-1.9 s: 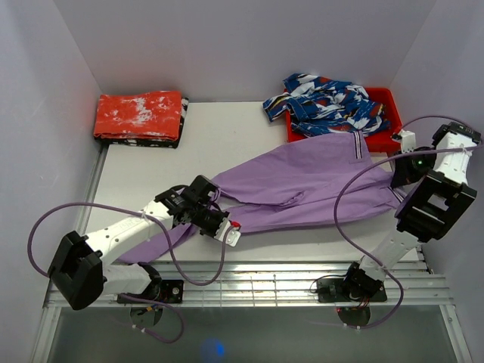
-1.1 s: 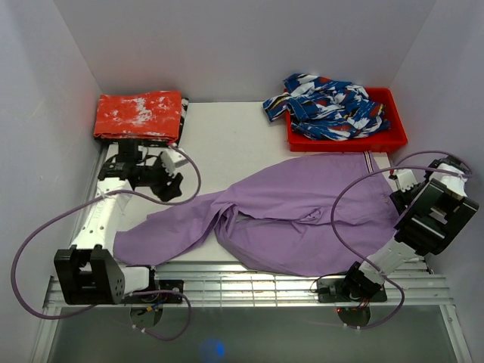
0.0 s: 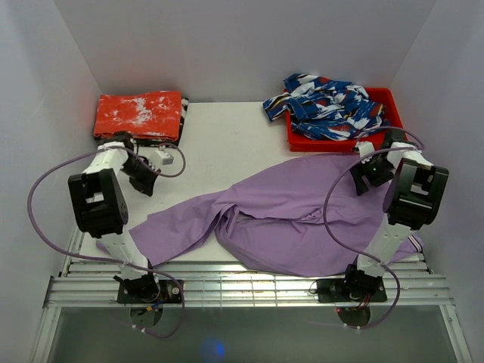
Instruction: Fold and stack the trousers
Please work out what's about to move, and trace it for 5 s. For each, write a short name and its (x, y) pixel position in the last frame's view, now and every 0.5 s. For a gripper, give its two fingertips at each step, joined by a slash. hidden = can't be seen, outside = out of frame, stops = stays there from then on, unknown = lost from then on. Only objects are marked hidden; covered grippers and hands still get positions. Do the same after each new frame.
purple trousers: (286, 216) (286, 216) (286, 216) (291, 211) (293, 209) (293, 209) (293, 209) (283, 203) (279, 202) stops
robot's left gripper: (151, 195)/(151, 195) (146, 190)/(155, 198) (140, 233)/(143, 237) (159, 172)/(159, 172) (142, 159)/(154, 163) (127, 167)/(139, 166) (142, 167)/(142, 167) (112, 135)/(112, 135) (112, 160)/(127, 158) (147, 200)/(161, 199) (153, 200)/(153, 200)
robot's right gripper: (358, 194)/(375, 186) (359, 185)/(377, 175) (334, 190)/(349, 179) (354, 194)/(373, 185) (363, 193)/(383, 183) (360, 186)/(380, 176) (357, 190)/(376, 181) (357, 188)/(377, 178) (361, 183)/(382, 174) (360, 184)/(379, 174) (356, 209)/(374, 199)

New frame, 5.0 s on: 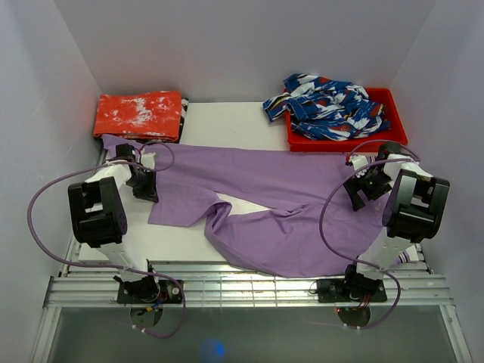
robot's left gripper: (157, 200)/(157, 200) (103, 195)/(103, 195) (126, 194)/(133, 205) (163, 205)/(161, 221) (153, 219)/(153, 219) (115, 214)/(115, 214) (124, 215)/(127, 238) (143, 210)/(141, 228) (137, 217)/(137, 217) (118, 202)/(118, 202) (127, 193)/(127, 193)
robot's right gripper: (355, 210)/(373, 199) (363, 205)/(382, 195) (368, 202)/(388, 192) (370, 201)/(389, 191) (372, 199)/(391, 188) (376, 199)/(397, 190) (378, 199)/(398, 189) (379, 197)/(399, 188) (381, 194)/(401, 185) (380, 192)/(400, 183) (380, 191)/(400, 181)

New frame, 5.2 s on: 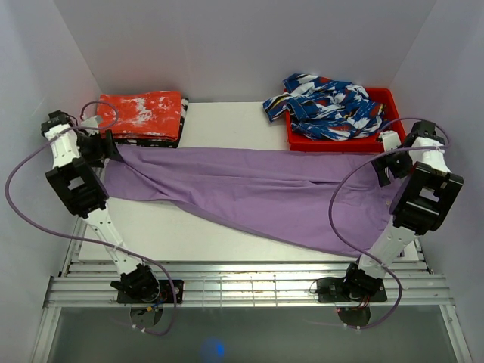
purple trousers: (274, 193) (274, 193) (274, 193) (271, 194) (262, 201) (257, 206) stops
robot's left gripper: (105, 165)/(122, 160) (93, 181)/(110, 175) (102, 188)/(115, 185) (108, 198)/(108, 198) (96, 220)/(96, 220) (95, 239)/(95, 239) (77, 210)/(98, 210) (91, 141)/(104, 150) (121, 150)/(129, 162) (126, 167)/(126, 167) (123, 160)/(123, 160)
robot's right gripper: (381, 185)/(402, 176) (384, 193)/(406, 182) (379, 220)/(401, 214) (386, 216)/(396, 214) (392, 210)/(395, 209) (391, 212)/(413, 205) (383, 185)/(403, 179) (389, 160)/(401, 150) (378, 167)/(388, 156) (371, 183)/(374, 179) (377, 162)/(380, 157)

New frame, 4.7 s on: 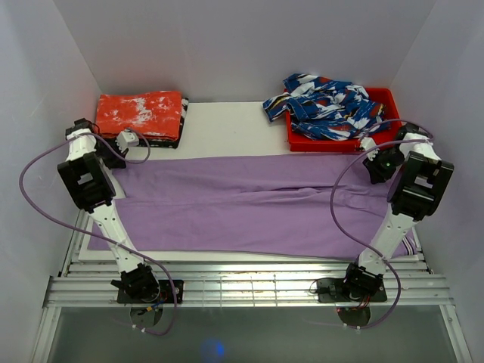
purple trousers: (257, 207) (254, 207) (252, 208) (251, 209) (248, 210) (245, 214) (244, 216) (244, 216) (244, 215) (252, 203) (258, 192)
robot's left gripper: (125, 167)/(125, 167) (123, 159)/(123, 159) (110, 163)/(110, 163) (134, 159)/(134, 159) (126, 162)/(126, 162) (126, 161)/(126, 161) (126, 161)/(126, 161) (126, 161)/(126, 161) (126, 158)/(126, 158) (120, 127)/(120, 127) (107, 124)/(107, 124)
robot's right gripper: (371, 183)/(373, 180) (377, 156)/(380, 152) (366, 179)/(369, 176) (368, 178)/(371, 175) (376, 153)/(383, 146) (366, 173)/(370, 170) (374, 169)/(386, 157) (364, 172)/(373, 160) (366, 168)/(367, 167) (380, 133)/(380, 132) (388, 126)/(388, 125)

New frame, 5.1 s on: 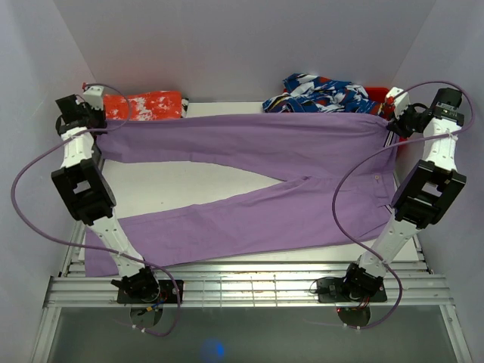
purple trousers: (259, 189) (259, 184) (255, 172) (258, 183) (252, 204) (257, 212) (257, 213) (257, 213) (257, 210) (256, 195) (256, 188)
robot's left gripper: (105, 124)/(105, 124) (99, 110)/(99, 110) (98, 108)/(98, 108) (89, 141)/(89, 141) (107, 179)/(107, 179) (115, 206)/(124, 213) (101, 171)/(120, 179) (96, 217)/(118, 214) (102, 221)/(106, 221) (105, 185)/(116, 182) (99, 158)/(116, 166)
robot's right gripper: (388, 127)/(389, 126) (388, 117)/(389, 116) (385, 101)/(386, 100) (398, 123)/(399, 122) (398, 164)/(399, 163) (394, 209)/(405, 190) (384, 180)/(393, 158) (359, 211)/(363, 197) (361, 215)/(365, 204) (360, 196)/(367, 187) (365, 188)/(370, 177)

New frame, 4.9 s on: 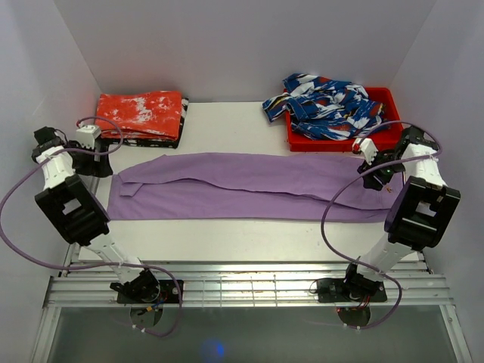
purple trousers: (256, 188) (256, 188) (256, 188) (256, 188) (256, 188) (256, 188) (256, 188) (256, 186) (253, 180) (259, 187) (267, 191)
robot's left gripper: (93, 168)/(113, 172) (122, 165)/(131, 177) (124, 174)/(130, 187) (124, 177)/(131, 191) (121, 178)/(130, 191) (118, 176)/(127, 187) (122, 178)/(130, 187) (117, 160)/(117, 160) (101, 128)/(101, 128) (95, 163)/(95, 163) (117, 223)/(117, 223)
robot's right gripper: (364, 187)/(370, 175) (369, 193)/(374, 181) (371, 200)/(376, 186) (358, 208)/(362, 194) (346, 204)/(349, 192) (347, 201)/(347, 200) (349, 187)/(349, 187) (354, 172)/(354, 171) (352, 153)/(352, 152) (353, 167)/(353, 166) (362, 196)/(362, 196)

